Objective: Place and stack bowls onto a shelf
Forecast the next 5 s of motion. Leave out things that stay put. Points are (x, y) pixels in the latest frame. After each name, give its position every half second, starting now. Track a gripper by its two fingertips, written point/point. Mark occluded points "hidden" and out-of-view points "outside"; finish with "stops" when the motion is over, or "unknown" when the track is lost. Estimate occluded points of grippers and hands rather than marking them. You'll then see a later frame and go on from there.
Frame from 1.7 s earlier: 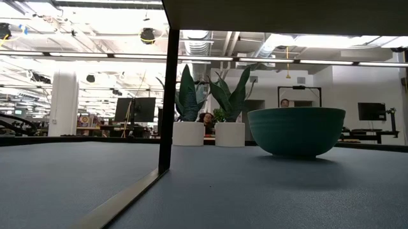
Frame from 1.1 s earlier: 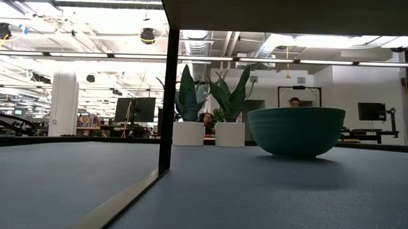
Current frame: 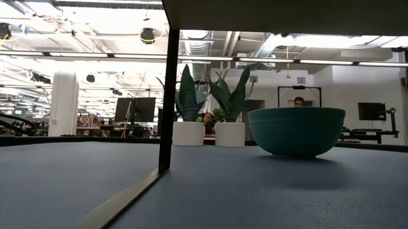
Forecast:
teal bowl: (296, 132) (296, 132) (296, 132) (297, 130) (285, 83) (275, 48) hidden hidden hidden hidden hidden
right gripper: (284, 36)/(275, 34) (289, 87)/(282, 83) (306, 123)/(296, 119) (315, 129)/(308, 127) (302, 80)/(297, 79) (291, 43)/(287, 42) outside outside outside outside outside

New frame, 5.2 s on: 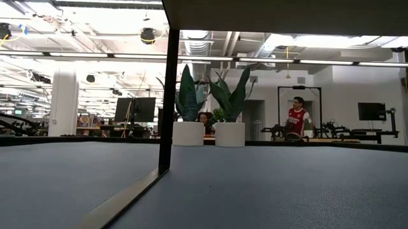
left gripper: outside outside outside outside outside outside outside (76, 0)/(56, 0) (85, 26)/(67, 9) (80, 38)/(68, 19) (70, 41)/(65, 29)
right gripper: outside outside outside outside outside outside outside outside (337, 20)/(337, 17) (329, 37)/(330, 33) (319, 60)/(321, 55)

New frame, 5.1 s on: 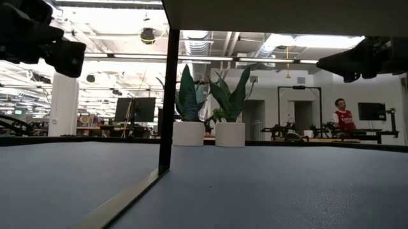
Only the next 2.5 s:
left gripper: (67, 42)/(64, 32) (47, 28)/(42, 22) (41, 26)/(38, 23) (43, 28)/(41, 26) (47, 29)/(44, 28) (48, 31)/(47, 29)

